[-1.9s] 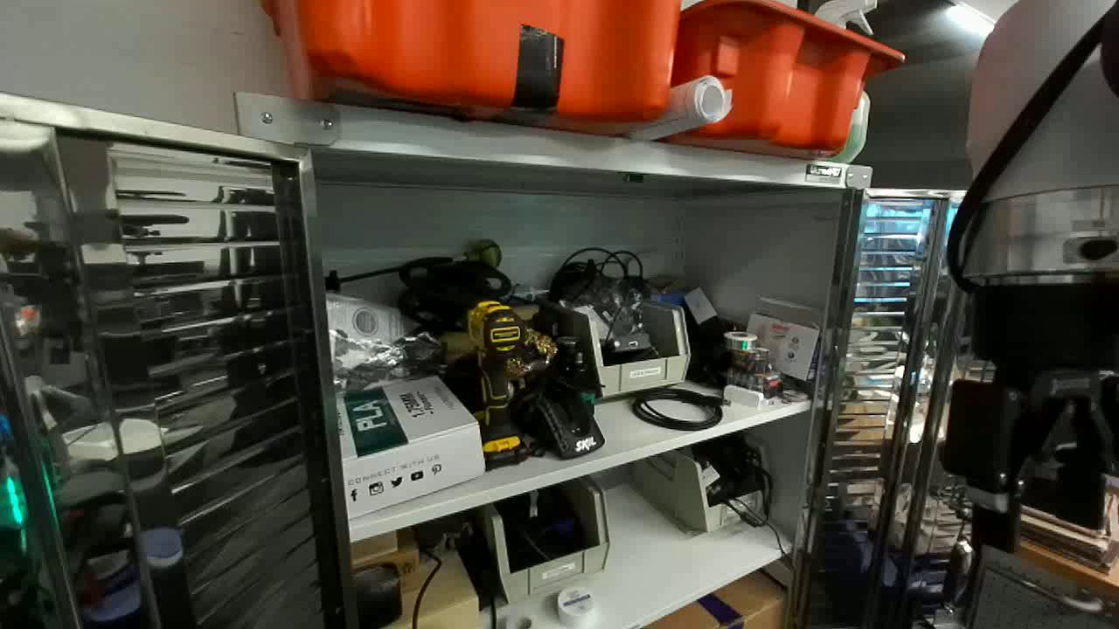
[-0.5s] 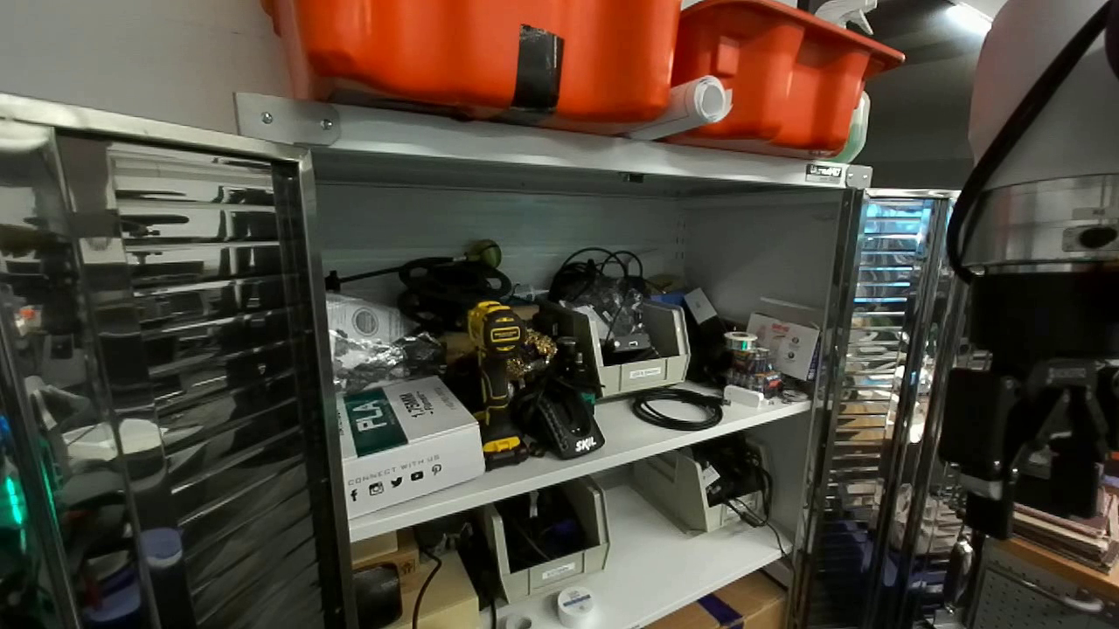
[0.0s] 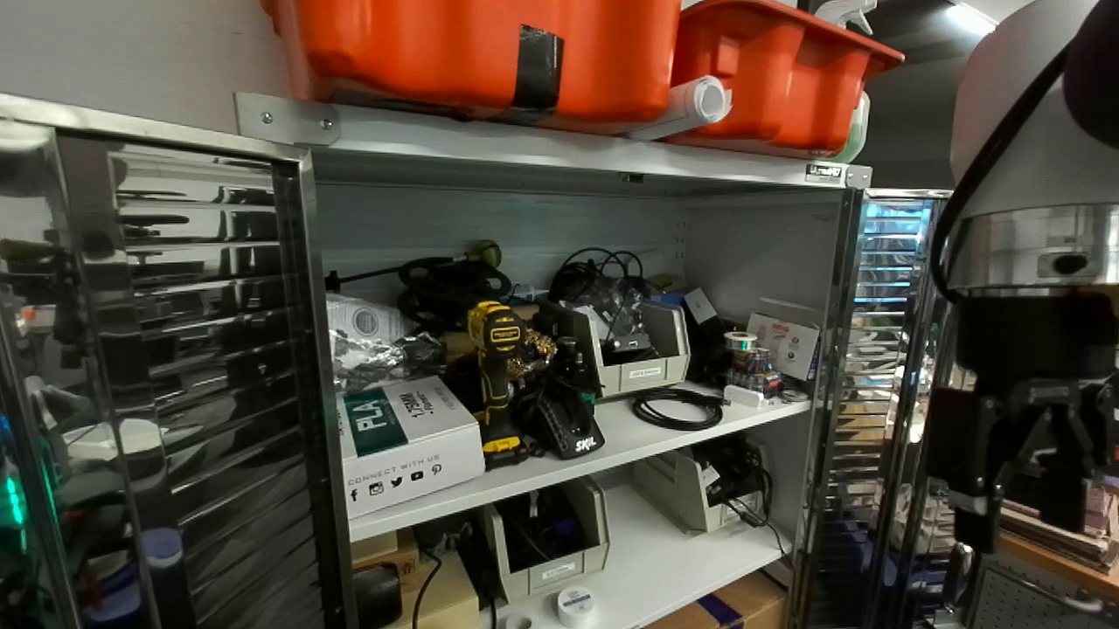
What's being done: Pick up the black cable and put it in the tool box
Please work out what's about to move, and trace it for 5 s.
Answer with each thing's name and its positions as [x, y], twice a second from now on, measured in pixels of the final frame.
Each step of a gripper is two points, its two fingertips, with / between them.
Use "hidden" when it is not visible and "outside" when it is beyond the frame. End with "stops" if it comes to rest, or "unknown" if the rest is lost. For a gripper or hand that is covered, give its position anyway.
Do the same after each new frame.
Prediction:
coiled black cable: [677, 409] [677, 409] [677, 409] [677, 409] [677, 409] [677, 409] [677, 409] [677, 409] [677, 409] [688, 417] [699, 424]
gripper: [1056, 523]/[978, 544] [950, 512]/[874, 525] [855, 479]/[786, 483] [808, 469]/[746, 467] [789, 439]/[731, 432] [760, 425]/[706, 415] [740, 416]/[689, 404] [746, 432]/[694, 422] [733, 428]/[691, 420] [730, 428]/[716, 426] [735, 434]/[726, 432]

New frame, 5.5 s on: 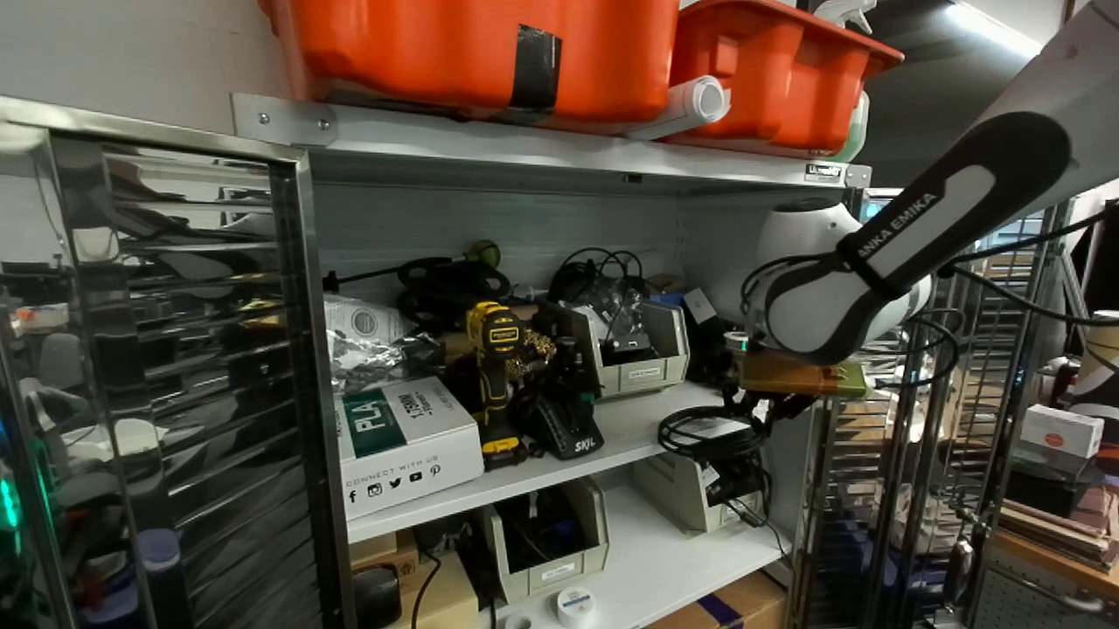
coiled black cable: [710, 432] [707, 405] [697, 376] [674, 342] [647, 319] [635, 317] [627, 317] [614, 311] [615, 315] [617, 326] [620, 332]
gripper: [765, 433]/[754, 432] [770, 392]/[760, 390] [741, 394]/[732, 391] [722, 355]/[714, 352] [688, 332]/[681, 327] [678, 331]/[672, 326] [675, 342]/[669, 338] [640, 321]/[634, 317] [648, 322]/[641, 317] [666, 333]/[636, 317] [685, 327]/[642, 307]

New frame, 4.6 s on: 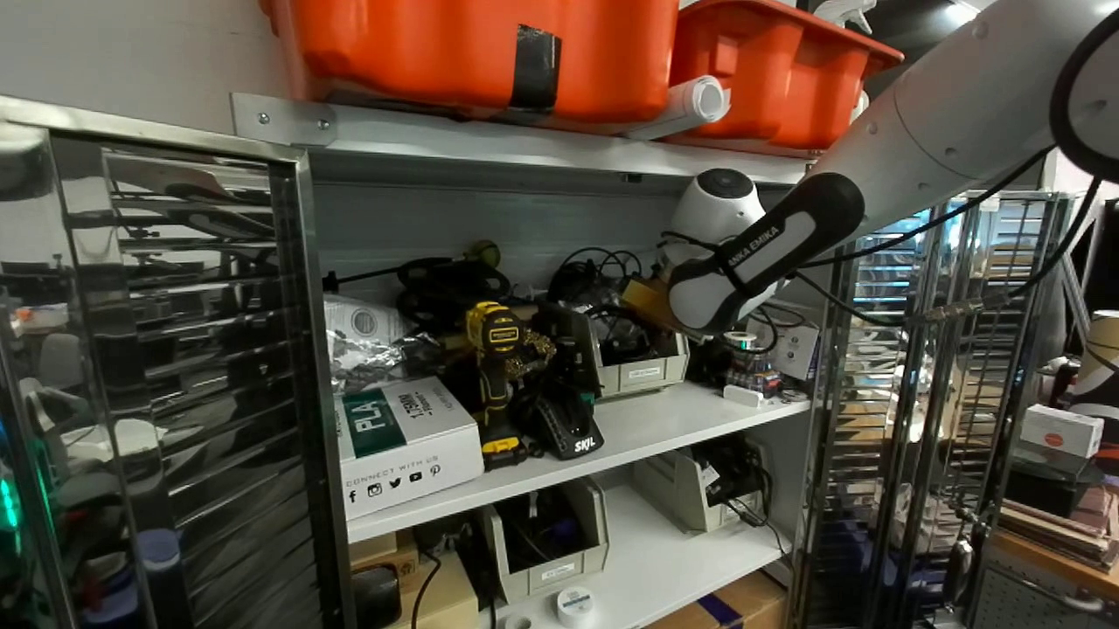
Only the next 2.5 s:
gripper: [669, 334]/[634, 316] [692, 329]/[648, 309] [735, 407]/[680, 396] [775, 432]/[711, 431] [894, 453]/[824, 462] [1035, 377]/[963, 393]

